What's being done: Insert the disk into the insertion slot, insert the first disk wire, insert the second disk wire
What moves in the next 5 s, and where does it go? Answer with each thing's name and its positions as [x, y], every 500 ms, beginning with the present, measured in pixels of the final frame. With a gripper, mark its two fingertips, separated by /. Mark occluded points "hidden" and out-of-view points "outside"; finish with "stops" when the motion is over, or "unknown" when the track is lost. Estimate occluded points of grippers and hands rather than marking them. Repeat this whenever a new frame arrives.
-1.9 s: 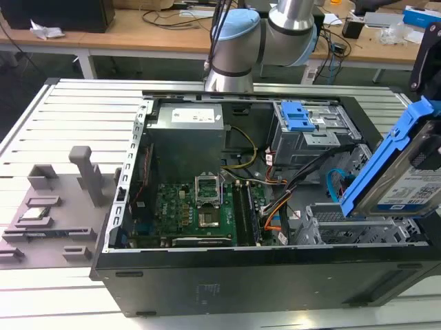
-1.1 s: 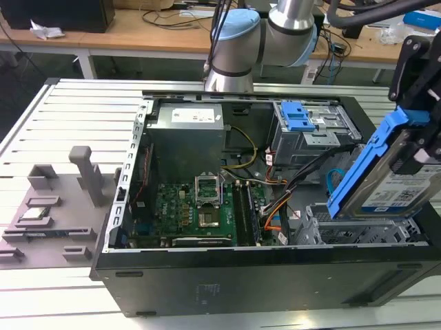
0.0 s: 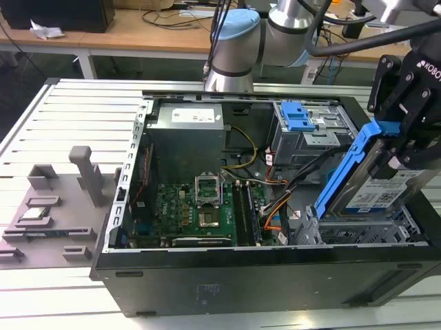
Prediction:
hard disk in blue caddy: [382, 173] [379, 175] [376, 178] [373, 180] [371, 183] [368, 185] [366, 188] [362, 196] [347, 221] [344, 226] [344, 226]
black two-finger gripper: [376, 175]/[374, 166] [374, 179]/[372, 170] [371, 182]/[369, 173] [369, 186]/[367, 177] [367, 188]/[365, 179] [364, 191]/[362, 182] [362, 194]/[360, 185] [361, 196]/[357, 185] [362, 198]/[353, 176] [359, 193]/[353, 178] [356, 188]/[354, 183]

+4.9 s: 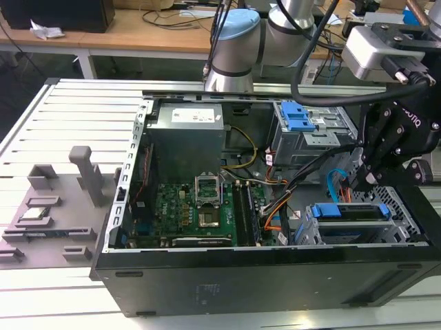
black two-finger gripper: [356, 188]/[354, 183] [361, 187]/[359, 182] [366, 184]/[364, 180] [370, 177]/[368, 174] [367, 177]/[365, 174] [364, 177]/[362, 173] [362, 177]/[360, 173] [362, 180]/[359, 173] [362, 183]/[357, 173] [362, 185]/[356, 173] [361, 187]/[356, 177]

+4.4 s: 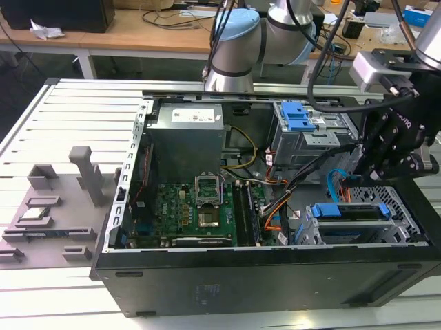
red and orange power wire with black connector: [349, 188] [350, 189] [350, 189] [350, 189] [350, 190] [353, 193] [355, 195] stops
black two-finger gripper: [362, 185]/[356, 173] [362, 187]/[356, 176] [361, 189]/[357, 180] [360, 191]/[357, 184] [359, 193]/[357, 188] [362, 200]/[360, 195] [364, 204]/[362, 199] [364, 205]/[362, 200] [364, 206]/[362, 202] stops

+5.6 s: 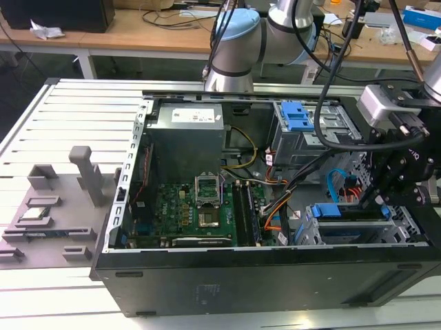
black two-finger gripper: [363, 209]/[361, 204] [367, 204]/[364, 197] [372, 199]/[366, 190] [374, 192]/[370, 184] [375, 187]/[372, 182] [375, 185]/[373, 181] [375, 185]/[373, 181] [376, 186]/[370, 176] [369, 187]/[361, 172] [351, 186]/[343, 172] [348, 186]/[342, 176]

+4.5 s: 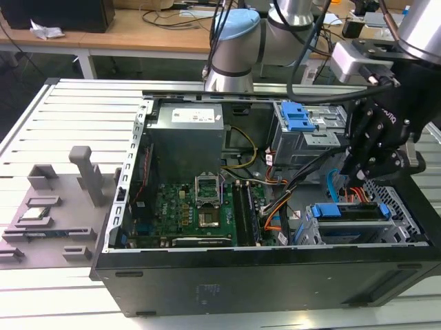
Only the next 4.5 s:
black two-finger gripper: [351, 186]/[343, 172] [348, 186]/[342, 176] [346, 187]/[342, 180] [347, 190]/[343, 183] [347, 193]/[344, 187] [347, 196]/[345, 191] [348, 199]/[345, 194] [349, 203]/[346, 197] [351, 207]/[348, 202] [350, 209]/[347, 204]

